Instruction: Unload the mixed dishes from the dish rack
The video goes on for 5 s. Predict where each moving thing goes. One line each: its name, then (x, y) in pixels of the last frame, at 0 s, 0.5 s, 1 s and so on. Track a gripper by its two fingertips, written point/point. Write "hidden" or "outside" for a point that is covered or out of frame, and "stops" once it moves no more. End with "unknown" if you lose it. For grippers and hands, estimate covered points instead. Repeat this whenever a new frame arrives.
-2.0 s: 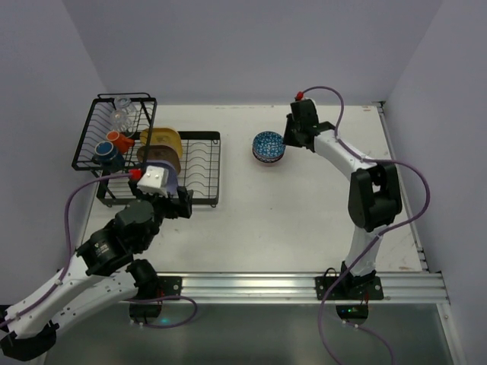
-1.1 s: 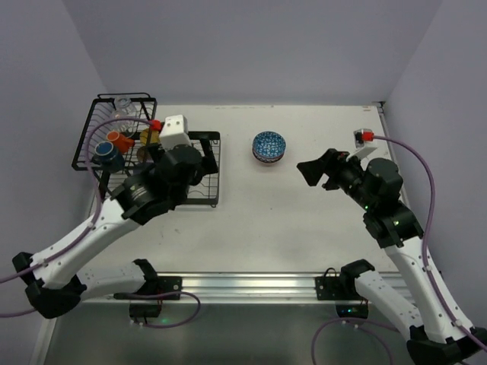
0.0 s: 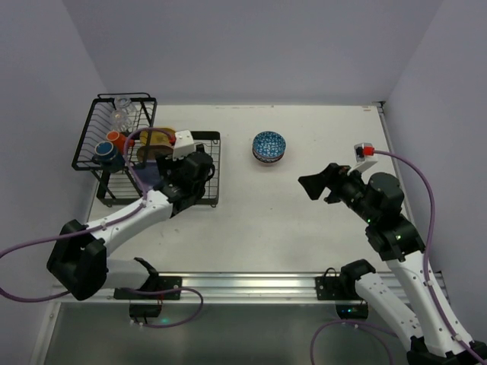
purple square plate: (157, 177) (157, 177) (156, 177) (154, 177) (154, 175) (154, 166) (158, 158) (182, 159) (239, 182) (253, 227) (247, 236)
robot's left gripper: (165, 165)/(191, 159) (168, 173)/(189, 166) (168, 172)/(180, 167) (172, 170)/(173, 169) (172, 169)/(172, 169) (172, 154)/(172, 154) (178, 153)/(178, 153) (202, 162)/(202, 162) (263, 212)/(263, 212) (251, 255)/(251, 255) (242, 264)/(242, 264)
robot's right gripper: (300, 178)/(319, 177) (298, 180)/(317, 178) (298, 180)/(316, 179) (297, 183)/(315, 181) (297, 185)/(315, 183) (298, 187)/(315, 184) (298, 187)/(315, 184) (298, 188)/(316, 185) (313, 165)/(335, 166) (269, 208)/(287, 199) (265, 226)/(277, 217)

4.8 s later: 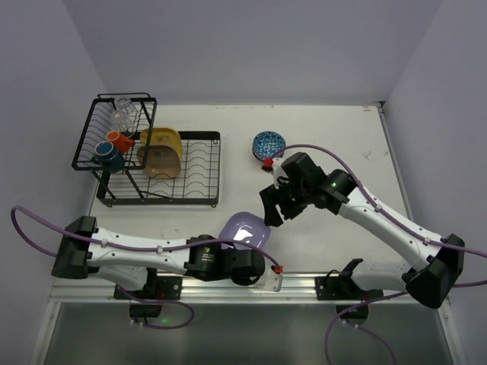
purple square plate: (244, 235) (250, 236) (282, 203) (308, 172) (318, 156) stops
robot's left gripper: (242, 261)/(242, 261) (245, 263)/(245, 263) (235, 226)/(237, 256) (200, 186)/(224, 206) (184, 175)/(213, 190) (186, 175)/(214, 190) (183, 168)/(215, 170) (179, 159)/(201, 141) (169, 159)/(186, 141) (166, 151)/(183, 138) (170, 149)/(177, 144)
robot's right gripper: (266, 222)/(281, 212) (266, 227)/(273, 222) (277, 215)/(278, 214) (331, 183)/(332, 184) (335, 165)/(335, 166) (333, 167)/(340, 168) (342, 127)/(368, 136) (303, 181)/(311, 184) (302, 191)/(312, 189) stops

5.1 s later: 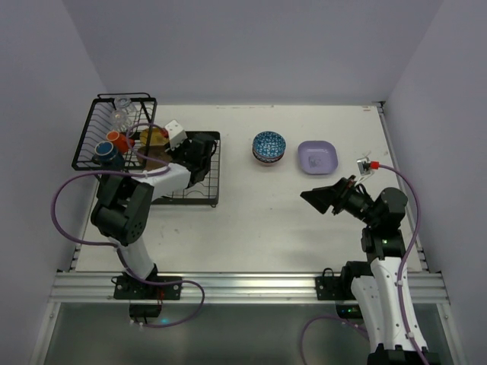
brown square plate: (159, 162) (156, 160) (155, 152) (173, 143) (231, 176) (250, 218) (238, 237) (240, 241) (245, 228) (307, 174) (314, 160)
robot's left gripper: (171, 152)/(175, 149) (171, 151)/(173, 150) (172, 145)/(174, 144) (186, 137)/(187, 137) (257, 167)/(258, 168) (249, 250)/(249, 252) (232, 262)/(232, 263) (233, 265)/(232, 266) (236, 238)/(228, 264) (209, 183)/(230, 204) (196, 179)/(223, 197)
robot's right gripper: (302, 193)/(312, 190) (302, 193)/(312, 191) (302, 194)/(312, 192) (302, 194)/(312, 192) (310, 182)/(324, 183) (283, 194)/(300, 190) (265, 232)/(279, 221) (260, 233)/(266, 228) (263, 223)/(263, 223) (328, 181)/(328, 181) (339, 142)/(339, 142)

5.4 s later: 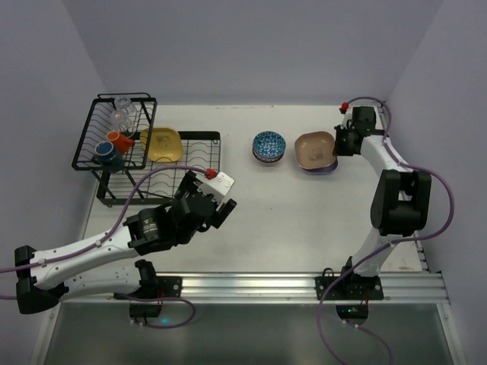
robot's left gripper: (196, 184)/(222, 202) (198, 186)/(223, 204) (199, 186)/(224, 205) (191, 177)/(223, 182) (180, 140)/(207, 127) (168, 128)/(190, 115) (169, 132)/(187, 123) (172, 135)/(183, 129) (175, 140)/(178, 138) (176, 138)/(177, 138) (176, 134)/(177, 133)
robot's right gripper: (335, 153)/(335, 153) (336, 151)/(338, 151) (334, 152)/(340, 152) (323, 138)/(347, 142) (302, 173)/(311, 174) (303, 188)/(312, 182) (301, 193)/(310, 187) (300, 196)/(309, 188) stops

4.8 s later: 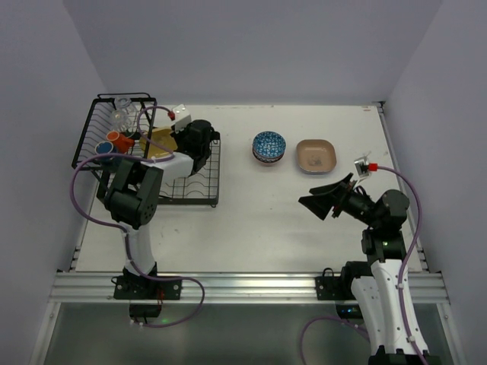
yellow square plate: (161, 144) (173, 135) (204, 125) (241, 180) (259, 238) (243, 243) (246, 247) (257, 227) (296, 185) (319, 154) (315, 148)
robot's left gripper: (176, 135)/(177, 135) (177, 125)/(177, 125) (230, 129)/(231, 129) (276, 229)/(276, 229) (249, 264)/(249, 264) (236, 267)/(236, 267) (235, 271)/(235, 271) (239, 258)/(233, 270) (231, 177)/(247, 201) (198, 193)/(224, 211) (198, 202)/(222, 221)
robot's right gripper: (300, 198)/(309, 190) (300, 199)/(309, 190) (300, 197)/(310, 190) (306, 187)/(319, 184) (281, 204)/(294, 199) (264, 230)/(280, 219) (260, 236)/(269, 229) (263, 232)/(264, 232) (324, 187)/(325, 187) (344, 148)/(345, 148) (333, 154)/(334, 154)

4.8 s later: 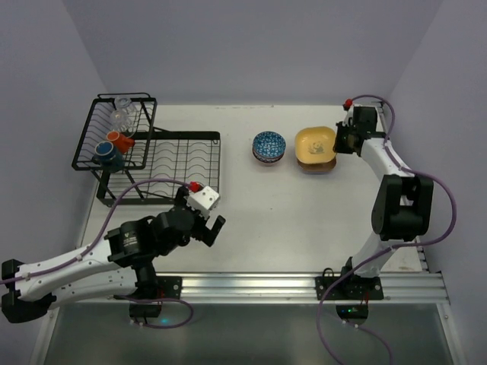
yellow square plate: (316, 145) (314, 154) stops
robot's left gripper: (198, 203)/(222, 223) (200, 203)/(224, 223) (198, 203)/(222, 222) (183, 194)/(212, 205) (169, 137)/(205, 137) (127, 98)/(160, 92) (94, 95)/(124, 91) (111, 97)/(137, 98) (116, 101)/(136, 102) (121, 103)/(135, 104) (119, 97)/(133, 96)
robot's right gripper: (335, 148)/(336, 149) (332, 156)/(334, 156) (328, 153)/(339, 154) (333, 156)/(337, 156) (338, 133)/(356, 136) (322, 169)/(346, 171) (301, 192)/(319, 187) (294, 201)/(310, 192) stops

